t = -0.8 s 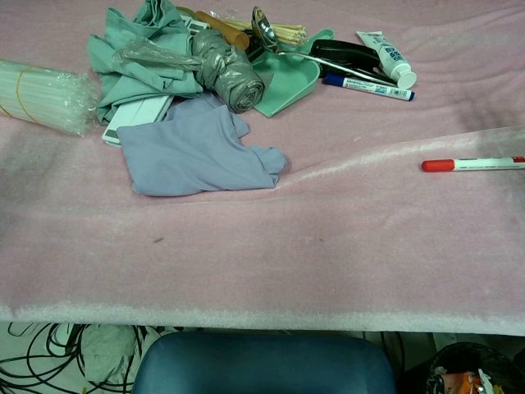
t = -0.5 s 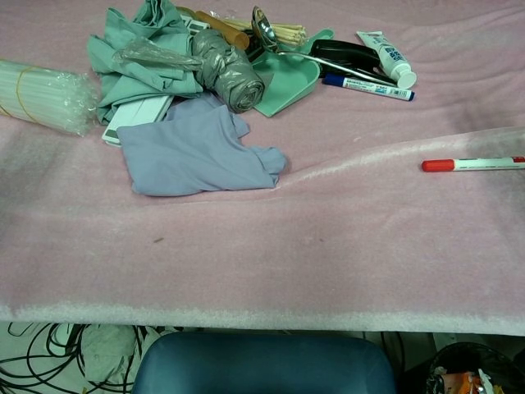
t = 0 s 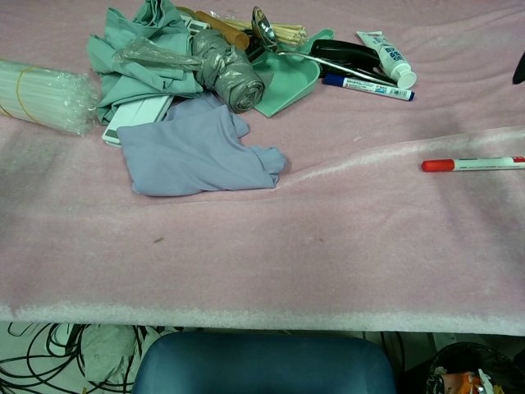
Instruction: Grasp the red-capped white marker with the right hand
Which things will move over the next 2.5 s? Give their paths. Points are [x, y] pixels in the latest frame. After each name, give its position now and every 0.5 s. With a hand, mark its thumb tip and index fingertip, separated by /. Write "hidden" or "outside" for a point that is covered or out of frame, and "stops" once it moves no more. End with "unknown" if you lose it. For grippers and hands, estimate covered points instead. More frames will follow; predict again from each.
red-capped white marker: [477, 164] [477, 164] [477, 164] [479, 168] [475, 164] [472, 126]
right robot hand: [523, 127]/[515, 82] [479, 156]/[468, 124] [472, 172]/[464, 146] [475, 178]/[472, 160] [471, 173]/[471, 156] [465, 137]/[468, 117]

